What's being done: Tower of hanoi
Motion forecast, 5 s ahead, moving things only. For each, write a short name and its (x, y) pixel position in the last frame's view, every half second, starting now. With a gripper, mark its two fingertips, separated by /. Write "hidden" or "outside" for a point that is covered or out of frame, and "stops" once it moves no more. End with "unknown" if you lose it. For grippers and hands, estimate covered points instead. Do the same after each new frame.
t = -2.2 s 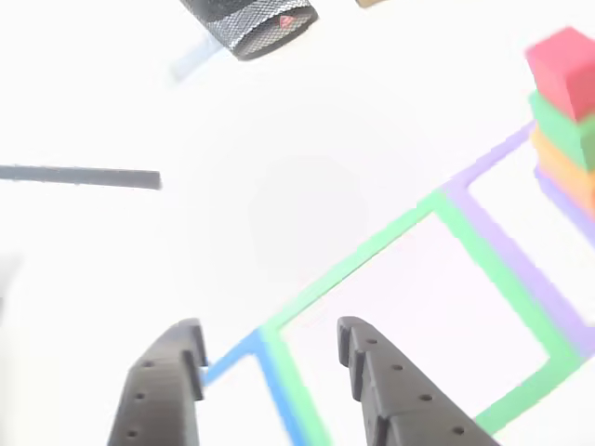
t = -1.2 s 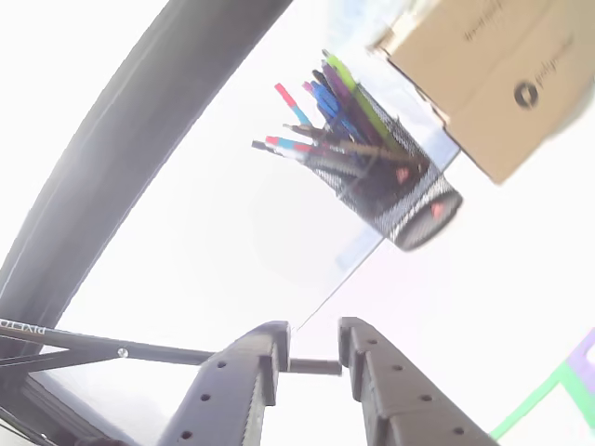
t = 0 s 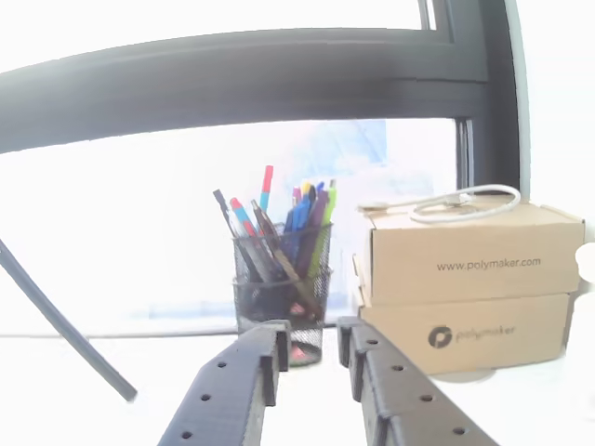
red cube: hidden hidden (416, 391) (282, 359) (247, 385) (215, 404) (217, 384) (244, 349) (282, 359) (289, 348) (290, 344)
green block: hidden hidden hidden (282, 396) (251, 420) (220, 437) (223, 425) (249, 401) (285, 411) (291, 401) (299, 401)
grey gripper: (285, 324)/(343, 321) (282, 324)/(344, 321) (266, 324)/(344, 321) (185, 324)/(343, 321) (73, 336)/(343, 321) (69, 336)/(343, 321) (68, 336)/(343, 321) (75, 335)/(343, 321) (113, 328)/(343, 321) (146, 325)/(346, 321) (208, 322)/(347, 321)

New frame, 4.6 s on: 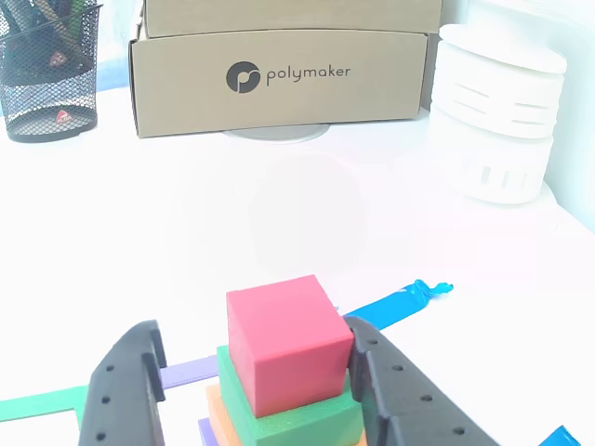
green block: (291, 399) (303, 402) (323, 407) (358, 417) (374, 331) (445, 316) (515, 301) (574, 272) hidden hidden (593, 192)
grey gripper: (152, 324)/(347, 321) (212, 322)/(347, 321) (236, 322)/(349, 321) (236, 322)/(349, 321) (236, 322)/(349, 321) (236, 322)/(349, 321) (236, 322)/(349, 321) (236, 322)/(349, 321) (236, 322)/(349, 321) (236, 322)/(349, 321) (222, 323)/(348, 321)

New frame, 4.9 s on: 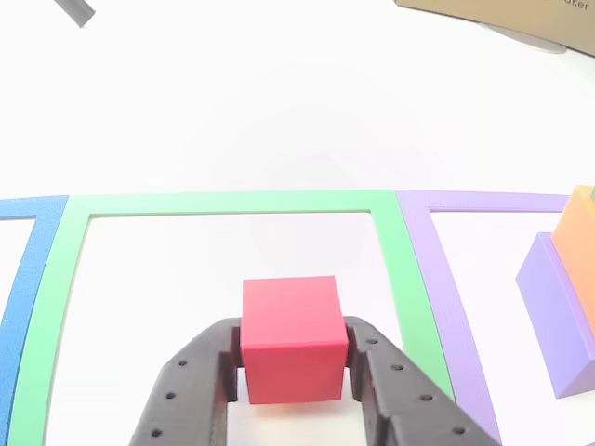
red cube: (294, 340) (279, 334) hidden hidden (165, 341) (113, 319) (60, 415) hidden hidden hidden hidden
green block: (593, 193) (593, 188) (525, 290) (443, 381) (300, 271) (237, 225) (213, 308) (184, 388) (183, 397) (201, 358) (220, 337)
grey gripper: (236, 322)/(349, 321) (165, 323)/(344, 321) (232, 324)/(344, 321) (286, 325)/(344, 321) (286, 325)/(344, 321) (207, 321)/(344, 321) (108, 331)/(343, 321) (75, 335)/(343, 321) (60, 339)/(343, 321) (46, 342)/(343, 321) (48, 342)/(343, 321)

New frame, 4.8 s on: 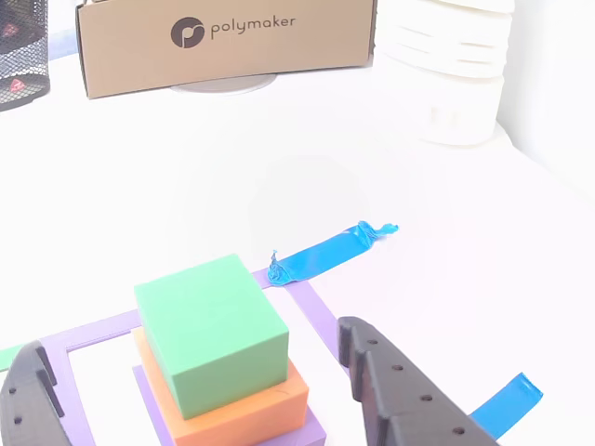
red cube: hidden hidden hidden hidden hidden hidden hidden hidden hidden (393, 314) (487, 385)
green block: (212, 335) (232, 341) (252, 346) (266, 343) (277, 339) stops
grey gripper: (37, 345)/(343, 321) (64, 338)/(343, 321) (90, 332)/(343, 321) (147, 326)/(345, 321) (199, 321)/(348, 321) stops

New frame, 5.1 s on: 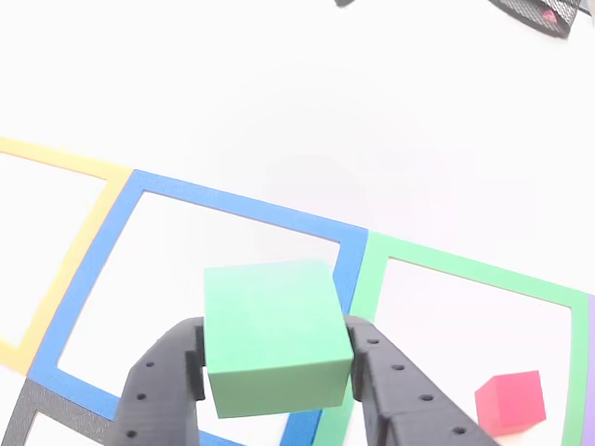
red cube: (510, 403) (579, 424) hidden hidden (593, 435) (525, 398) (410, 336) (295, 274) (247, 279) (228, 306) (231, 383)
green block: (277, 338) (277, 338) (277, 338) (274, 340) (269, 344) (236, 329) (184, 302) (132, 275) (81, 297) (20, 330) (1, 390)
grey gripper: (199, 321)/(348, 321) (199, 321)/(348, 321) (199, 321)/(348, 321) (197, 321)/(345, 321) (158, 324)/(343, 321) (165, 326)/(343, 321) (219, 325)/(343, 321) (273, 324)/(343, 321) (284, 324)/(344, 321) (218, 322)/(344, 321) (105, 329)/(344, 321)

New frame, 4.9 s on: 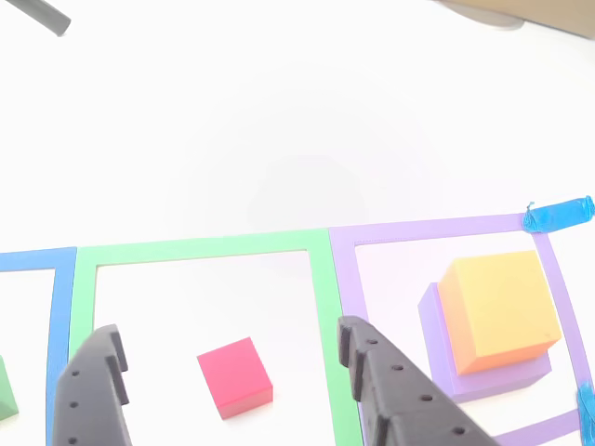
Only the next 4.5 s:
red cube: (235, 378) (213, 403) (205, 337) (205, 358) (237, 354) (276, 341) (293, 330) stops
green block: (1, 390) hidden hidden hidden hidden hidden hidden hidden (117, 368) (229, 323)
grey gripper: (113, 328)/(344, 321) (73, 335)/(344, 321) (73, 335)/(344, 321) (76, 335)/(344, 321) (113, 330)/(344, 321) (169, 324)/(344, 321) (238, 322)/(346, 321) stops

